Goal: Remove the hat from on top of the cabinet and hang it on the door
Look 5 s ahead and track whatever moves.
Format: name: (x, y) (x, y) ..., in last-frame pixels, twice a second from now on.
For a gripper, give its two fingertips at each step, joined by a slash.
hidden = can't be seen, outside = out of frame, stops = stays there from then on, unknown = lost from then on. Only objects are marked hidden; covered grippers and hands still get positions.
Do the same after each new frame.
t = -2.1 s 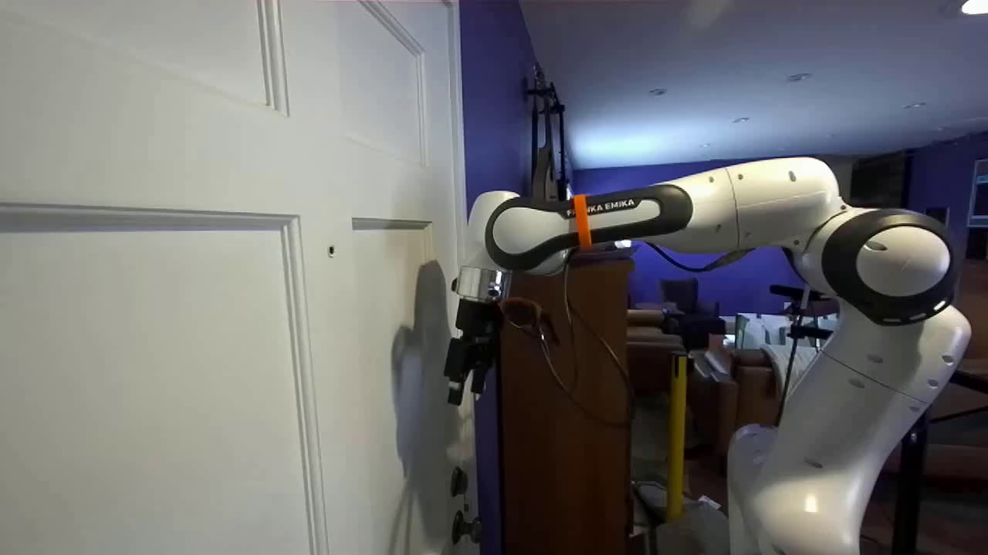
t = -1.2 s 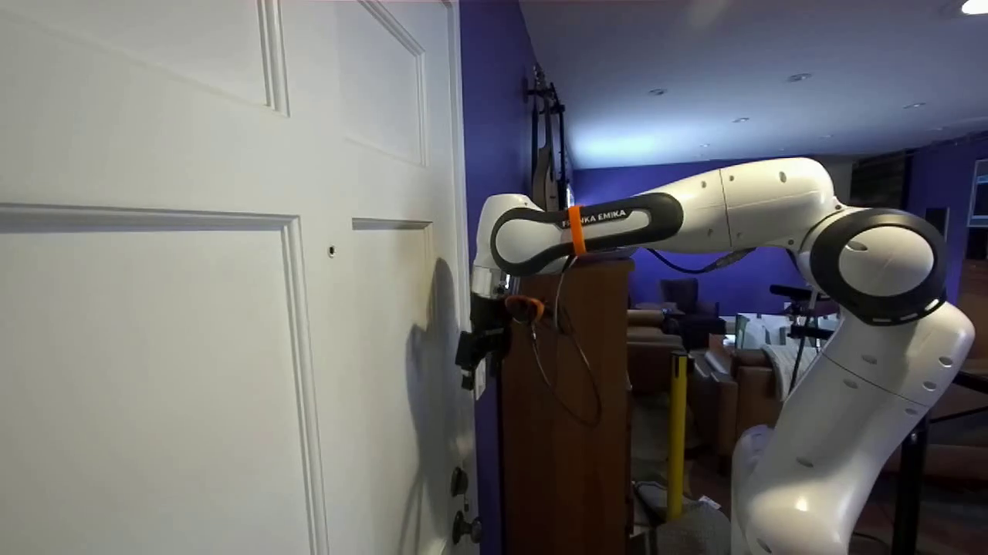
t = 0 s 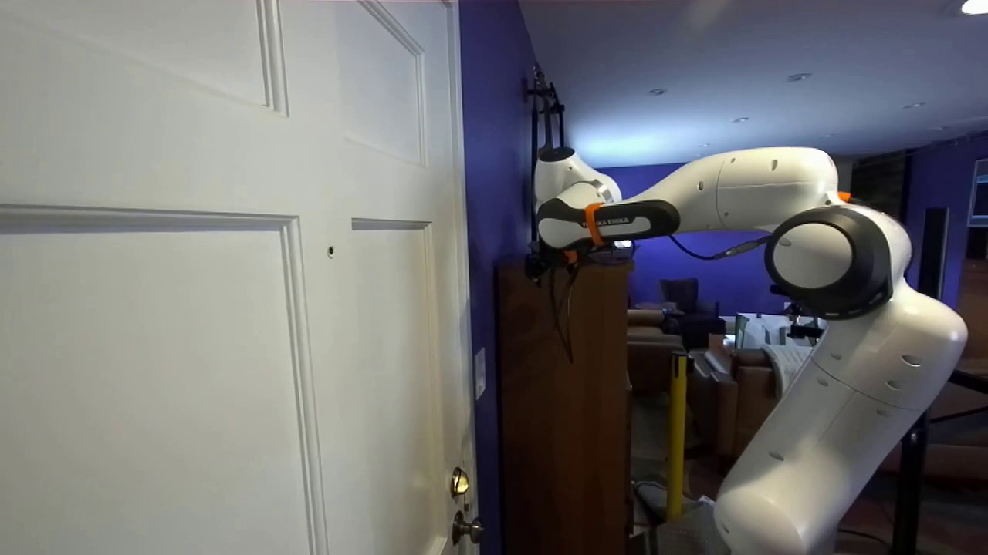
gripper: (570, 273)/(541, 285) (570, 272)/(540, 283) (576, 245)/(547, 254) (588, 227)/(559, 234) (590, 227)/(561, 234) (602, 236)/(573, 239) (601, 236)/(572, 236) (598, 238)/(570, 236) (590, 241)/(571, 240) (582, 240)/(578, 240) (582, 233)/(576, 233)

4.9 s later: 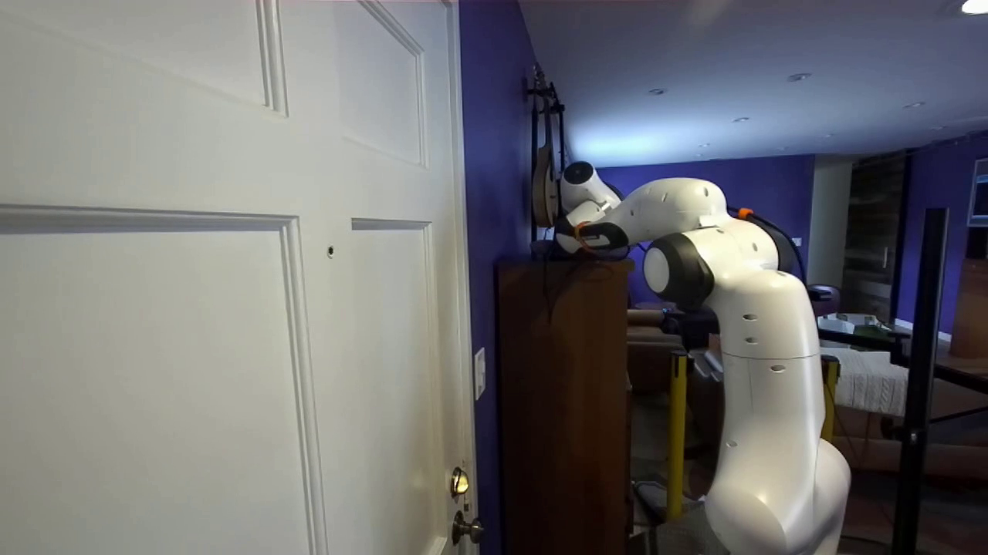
gripper: (581, 235)/(577, 235) (589, 217)/(570, 216) (594, 227)/(567, 226) (592, 236)/(568, 235) (584, 238)/(574, 238) (582, 244)/(580, 244) (597, 253)/(580, 256) (605, 252)/(577, 259) (606, 255)/(576, 262) (596, 231)/(567, 235) (585, 225)/(557, 226)

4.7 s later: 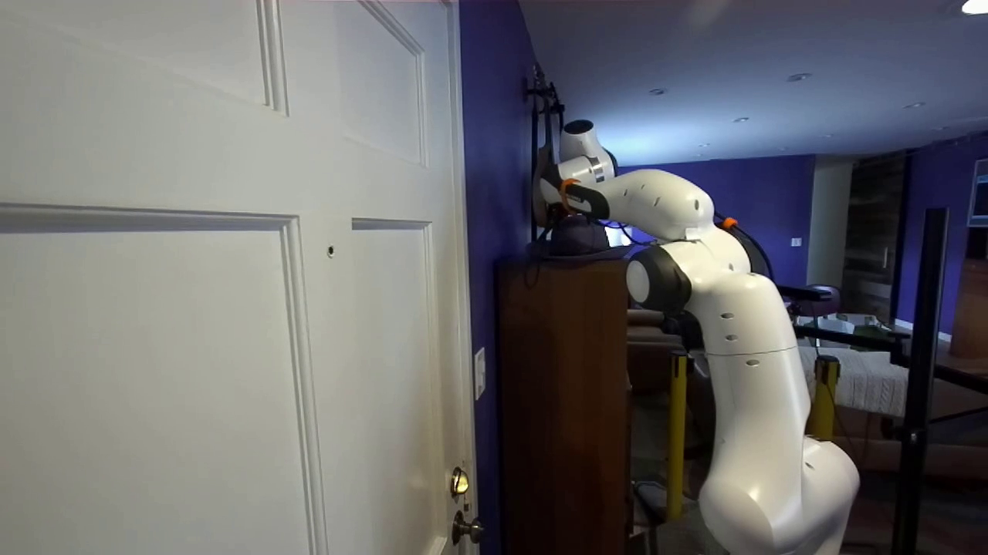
gray brimmed hat: (579, 242) (581, 242) (583, 242) (585, 241) (586, 239) (580, 242) (571, 246) (562, 250) (555, 263) (549, 277) (546, 287)
gripper: (589, 222)/(560, 224) (587, 229)/(559, 231) (584, 238)/(566, 239) (582, 241)/(579, 241) (584, 240)/(583, 240) (569, 237)/(568, 237) (552, 244)/(551, 244) (552, 245)/(551, 245) (543, 242)/(542, 241) (539, 257)/(538, 256) (539, 271)/(538, 271)

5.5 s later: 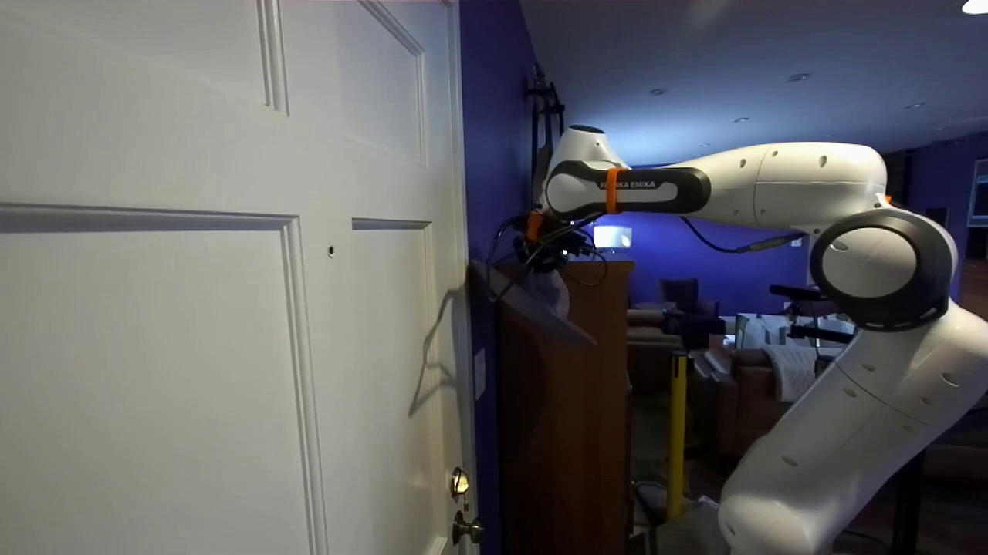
gray brimmed hat: (536, 296) (527, 316) (516, 340) (500, 364) (484, 387) (469, 419) (454, 453) (452, 459) (440, 477) (424, 492) (412, 510)
gripper: (531, 281)/(529, 280) (518, 299)/(517, 299) (508, 325)/(506, 324) (502, 332)/(500, 331) (477, 358)/(475, 357) (456, 388)/(455, 387) (449, 416)/(448, 414) (449, 421)/(447, 419) (438, 439)/(437, 438) (418, 475)/(416, 473) (413, 486)/(412, 484)

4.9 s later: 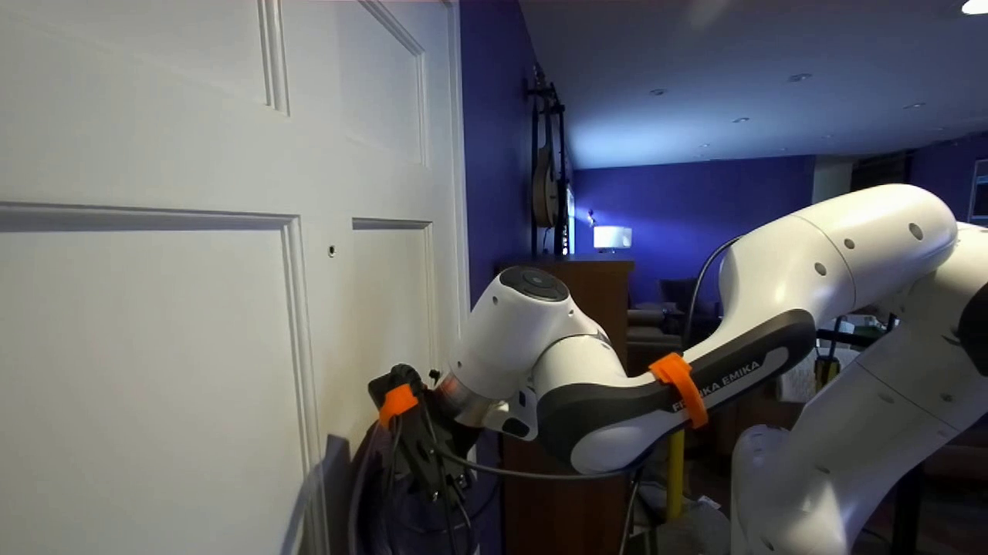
gray brimmed hat: (414, 507) (406, 519) (397, 532) (390, 539) (385, 544) (381, 547) (380, 550) (380, 552) (383, 550) (387, 549) (392, 546)
gripper: (413, 486)/(412, 484) (408, 510)/(407, 508) (390, 541)/(389, 538) (378, 553)/(377, 551) outside outside outside outside outside outside outside

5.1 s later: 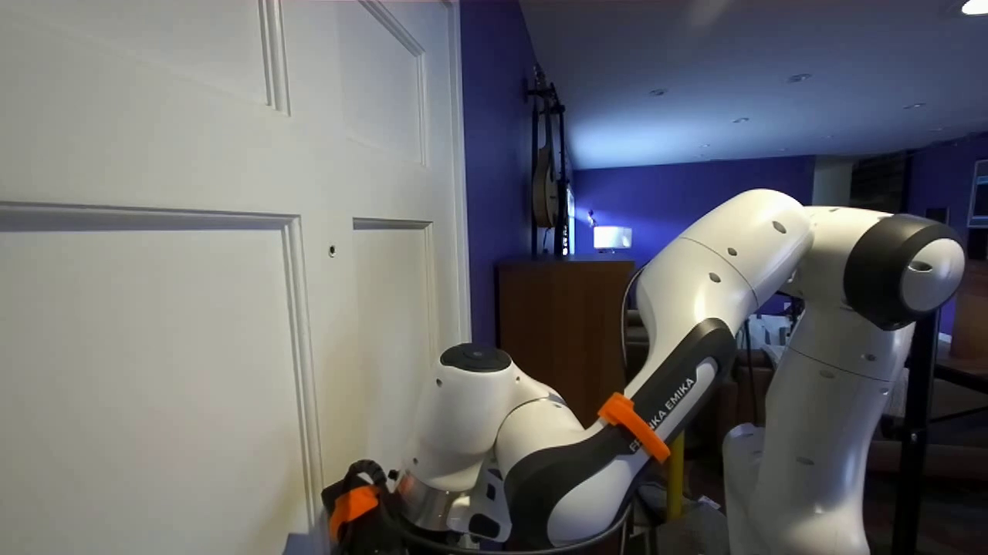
gripper: outside outside outside (502, 551)/(433, 548) (514, 507)/(446, 521) (511, 498)/(444, 512) (548, 458)/(494, 495) (550, 410)/(518, 457) (547, 371)/(530, 415) (528, 350)/(504, 385) (512, 347)/(483, 374)

